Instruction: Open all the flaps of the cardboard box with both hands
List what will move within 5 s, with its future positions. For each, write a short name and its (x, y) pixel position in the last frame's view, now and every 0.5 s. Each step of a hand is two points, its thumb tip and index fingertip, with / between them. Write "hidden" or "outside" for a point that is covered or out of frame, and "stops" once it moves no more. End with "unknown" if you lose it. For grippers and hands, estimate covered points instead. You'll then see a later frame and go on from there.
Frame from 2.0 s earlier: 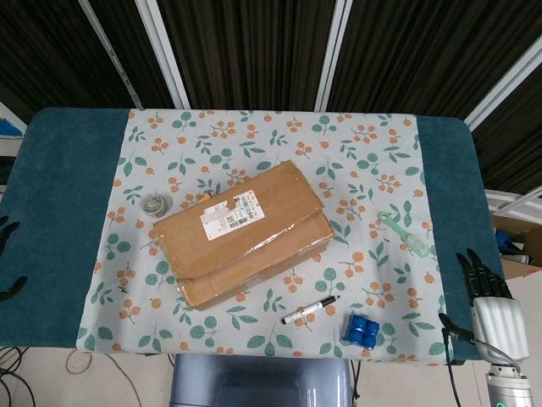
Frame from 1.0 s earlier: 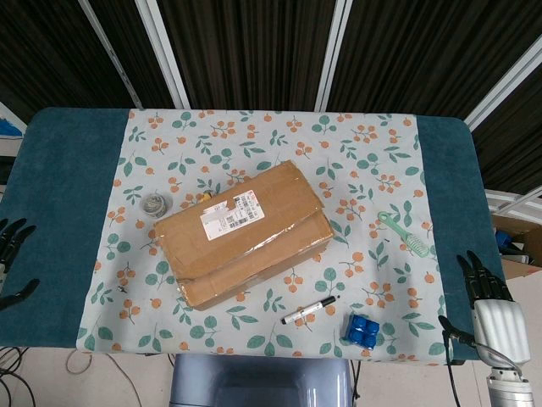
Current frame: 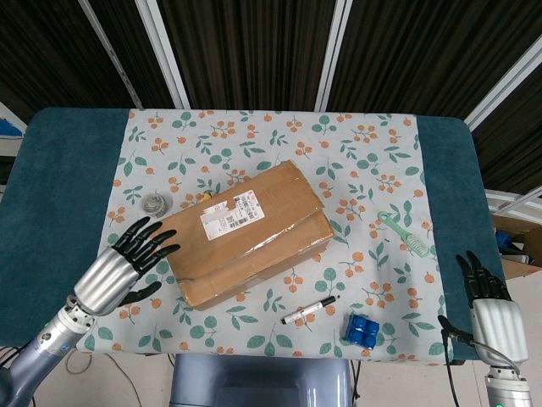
brown cardboard box: (243, 235) (243, 235) (243, 235) (243, 235) (243, 235) (242, 234) (235, 252) (220, 272) (222, 270) stops
white marker with black cap: (310, 309) (310, 309) (310, 309) (310, 309) (310, 309) (310, 309) (310, 309) (321, 337) (324, 342) stops
left robot hand: (159, 284)/(179, 247) (169, 288)/(189, 258) (176, 284)/(193, 261) (176, 277)/(190, 259) (174, 273)/(185, 261) (168, 267)/(177, 255) (144, 259)/(151, 242) (138, 235)/(143, 222) (147, 219)/(153, 202) (154, 207)/(159, 172) (156, 197)/(157, 150)
right robot hand: (440, 317)/(458, 256) (440, 317)/(457, 256) (439, 317)/(456, 256) (439, 318)/(456, 257) (438, 319)/(455, 258) (437, 320)/(454, 259) (435, 320)/(451, 259) (432, 322)/(446, 261) (431, 322)/(444, 261) stops

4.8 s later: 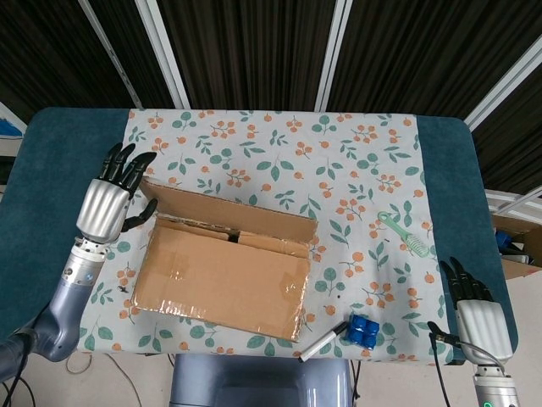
left robot hand: (155, 201)/(155, 154) (156, 190)/(161, 144) (153, 186)/(161, 141) (137, 201)/(149, 159) (136, 220)/(146, 194) (147, 232)/(148, 221) (152, 236)/(156, 229) (151, 235)/(153, 228) (150, 238)/(151, 232) (144, 246)/(143, 235) (131, 263)/(129, 247)

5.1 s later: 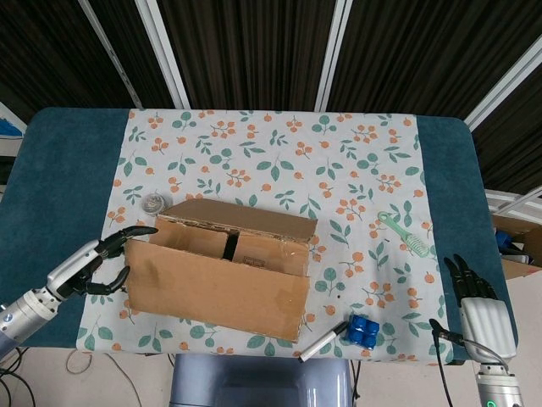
brown cardboard box: (221, 269) (220, 270) (221, 270) (220, 276) (220, 284) stops
left robot hand: (128, 268)/(125, 251) (117, 278)/(125, 259) (108, 300)/(124, 286) (95, 318)/(115, 307) (82, 335)/(105, 323) (80, 324)/(107, 293) (99, 300)/(129, 268) (135, 286)/(169, 266) (162, 285)/(197, 270) (180, 293)/(216, 284) (188, 301)/(222, 294)
right robot hand: (431, 321)/(445, 259) (430, 320)/(445, 259) (430, 320)/(445, 259) (429, 320)/(444, 259) (429, 319)/(444, 258) (429, 319)/(444, 258) (427, 319)/(442, 258) (426, 321)/(438, 260) (435, 318)/(449, 259) (444, 316)/(458, 257) (445, 317)/(460, 258)

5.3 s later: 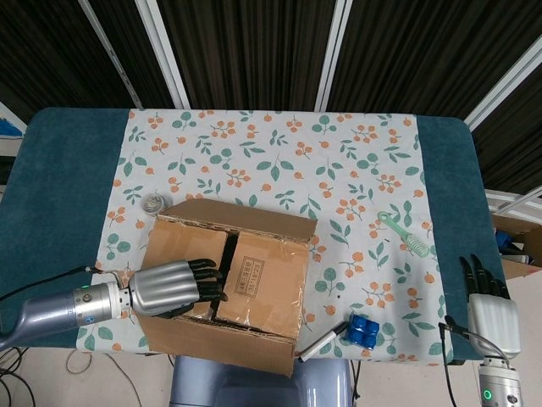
left robot hand: (193, 305)/(226, 299) (194, 312)/(227, 306) (195, 315)/(228, 309) (196, 315)/(227, 309) (197, 314)/(228, 307) (198, 308)/(230, 299) (190, 299)/(224, 287) (182, 287)/(218, 275) (170, 278)/(206, 264) (153, 270)/(189, 253) (127, 265)/(161, 248)

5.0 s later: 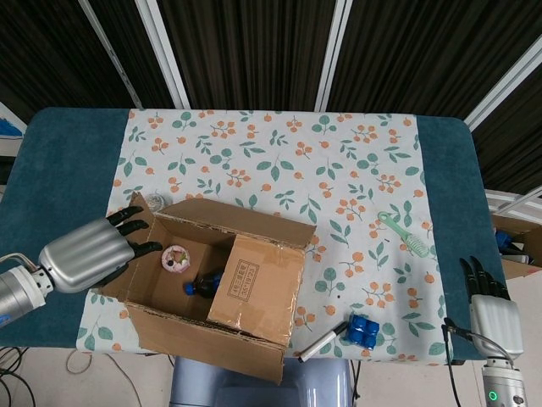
left robot hand: (127, 265)/(161, 248) (90, 274)/(122, 252) (79, 274)/(108, 251) (72, 265)/(95, 236) (41, 270)/(54, 233) (11, 274)/(16, 235) (2, 272)/(6, 232) outside outside outside outside
right robot hand: (445, 319)/(461, 259) (448, 319)/(464, 259) (450, 319)/(466, 259) (453, 315)/(470, 254) (438, 280)/(442, 222) (375, 241)/(354, 201) (293, 245)/(256, 216) (247, 268)/(212, 245) (220, 286)/(189, 269) (215, 294)/(188, 279) (217, 294)/(196, 286)

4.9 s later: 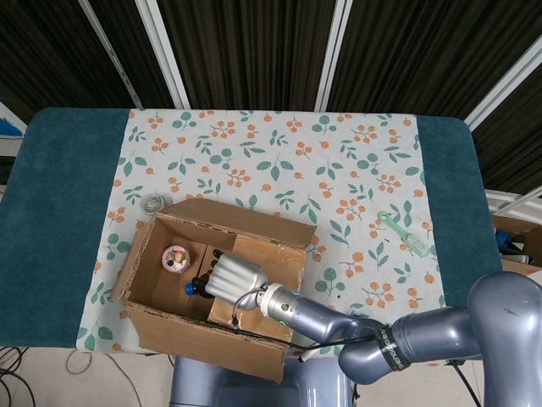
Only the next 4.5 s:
brown cardboard box: (213, 285) (216, 285) (217, 285) (217, 285) (217, 283) (220, 280) (223, 278) (227, 277) (230, 277) (231, 277)
cola bottle with blue label: (218, 284) (221, 284) (221, 284) (221, 284) (222, 281) (230, 273) stops
pink cylindrical container: hidden hidden hidden hidden (242, 314) (251, 300) (253, 295) stops
right robot hand: (216, 294)/(195, 285) (217, 294)/(198, 284) (217, 293)/(197, 279) (230, 278)/(206, 259) (257, 264)/(235, 244) (275, 254)/(254, 232) (298, 242)/(278, 219) (328, 232)/(306, 203) (360, 222)/(335, 187) (427, 237)/(421, 178)

